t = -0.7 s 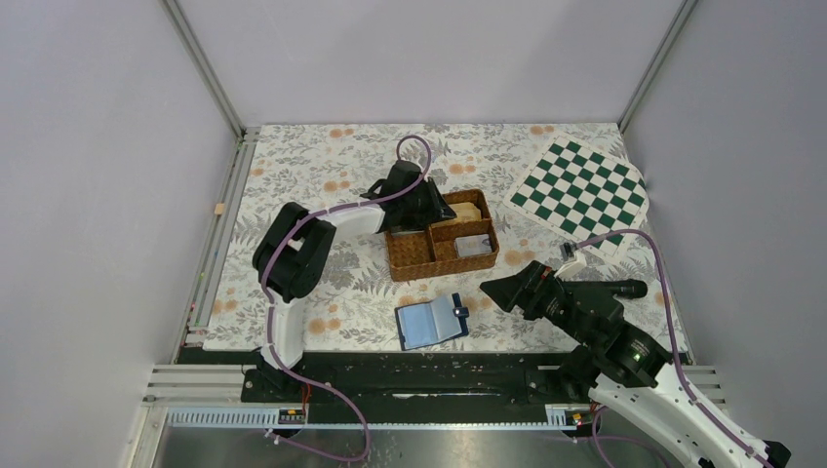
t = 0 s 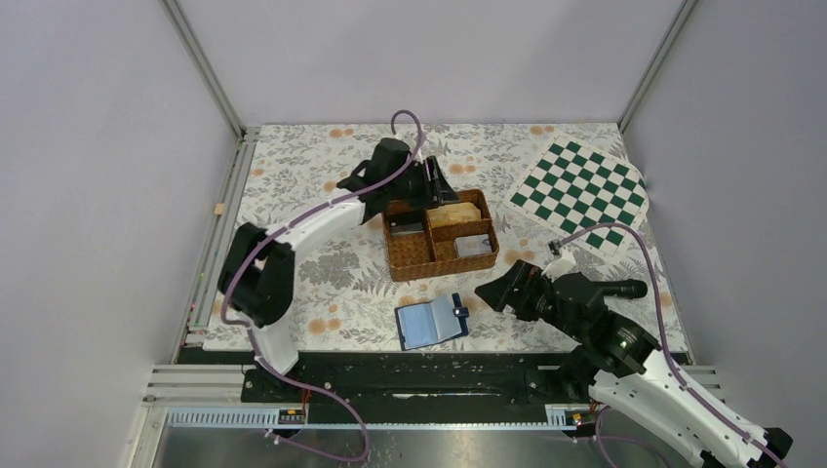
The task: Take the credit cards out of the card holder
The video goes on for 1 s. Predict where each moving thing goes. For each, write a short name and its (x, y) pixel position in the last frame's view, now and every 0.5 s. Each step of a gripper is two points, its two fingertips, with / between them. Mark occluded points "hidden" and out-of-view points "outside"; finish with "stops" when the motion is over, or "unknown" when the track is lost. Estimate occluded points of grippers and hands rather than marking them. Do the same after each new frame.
robot's left gripper: (445, 201)/(458, 198) (391, 227)/(420, 229) (361, 257)/(390, 260)
robot's right gripper: (477, 289)/(501, 295) (497, 283)/(528, 291) (510, 273)/(543, 278)

